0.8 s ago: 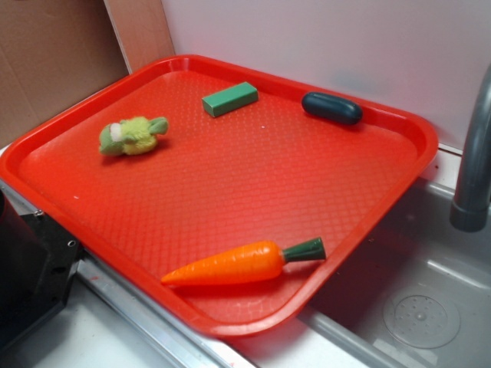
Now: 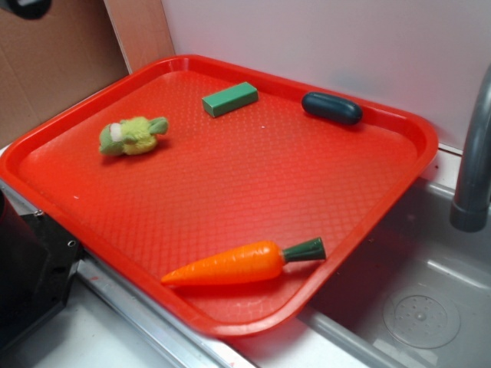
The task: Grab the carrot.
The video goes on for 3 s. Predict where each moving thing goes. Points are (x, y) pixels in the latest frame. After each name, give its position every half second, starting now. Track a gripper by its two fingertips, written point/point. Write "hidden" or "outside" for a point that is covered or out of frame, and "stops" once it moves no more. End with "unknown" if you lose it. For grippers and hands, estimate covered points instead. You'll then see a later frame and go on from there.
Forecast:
orange toy carrot: (247, 263) (247, 263) (247, 263) (247, 263) (247, 260) (253, 245) (232, 191)
robot's right gripper: outside/(43, 14) (106, 43)/(111, 77) (190, 115)/(186, 158) (231, 195)/(225, 250) (242, 234)/(238, 291) (247, 244)/(244, 285) (224, 196)/(228, 227)

